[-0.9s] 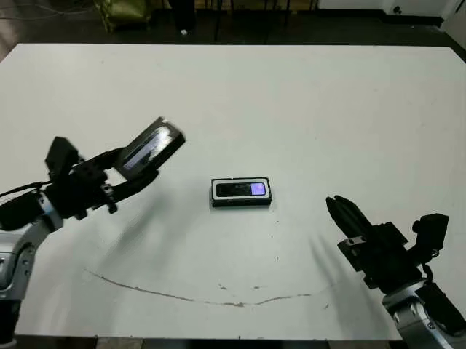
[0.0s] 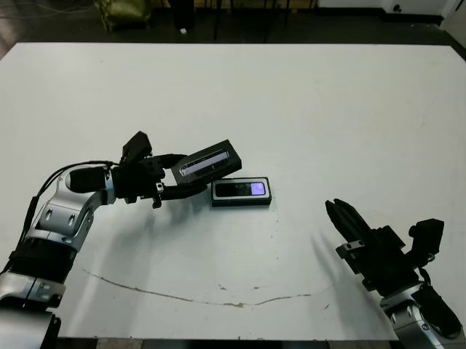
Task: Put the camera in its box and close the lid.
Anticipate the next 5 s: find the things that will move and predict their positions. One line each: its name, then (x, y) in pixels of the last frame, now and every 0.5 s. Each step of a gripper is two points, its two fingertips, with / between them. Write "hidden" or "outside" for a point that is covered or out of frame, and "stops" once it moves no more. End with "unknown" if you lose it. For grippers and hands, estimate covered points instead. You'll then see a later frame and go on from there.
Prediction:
black box lid: (207, 164) (211, 174) (218, 181) (229, 184) (236, 185) (240, 186) (243, 186) stops
left gripper: (194, 158)/(208, 186) (200, 165)/(210, 194) (209, 171)/(216, 199) (218, 174)/(224, 206) (224, 177)/(227, 209) (226, 177)/(229, 208) (228, 175)/(229, 208) (232, 176)/(235, 208) (233, 177)/(237, 210) (236, 177)/(239, 215) (242, 175)/(242, 222)

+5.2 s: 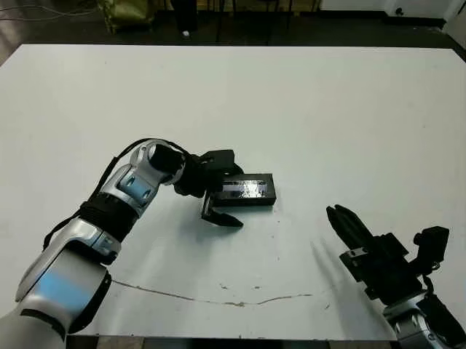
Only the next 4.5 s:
left gripper: (245, 174)/(243, 225) (240, 172)/(240, 223) (236, 170)/(237, 221) (223, 156)/(238, 195) (208, 139)/(240, 164) (238, 159)/(249, 163) (244, 170)/(250, 172) (232, 172)/(238, 174) (173, 146)/(180, 148) (109, 107)/(117, 108)
right gripper: (327, 207)/(336, 205) (326, 208)/(334, 206) (324, 209)/(333, 206) (322, 207)/(331, 205) (320, 205)/(328, 203) (317, 205)/(325, 203) (317, 204)/(325, 202) (323, 203)/(331, 201) (340, 178)/(350, 176) (358, 148)/(368, 145)

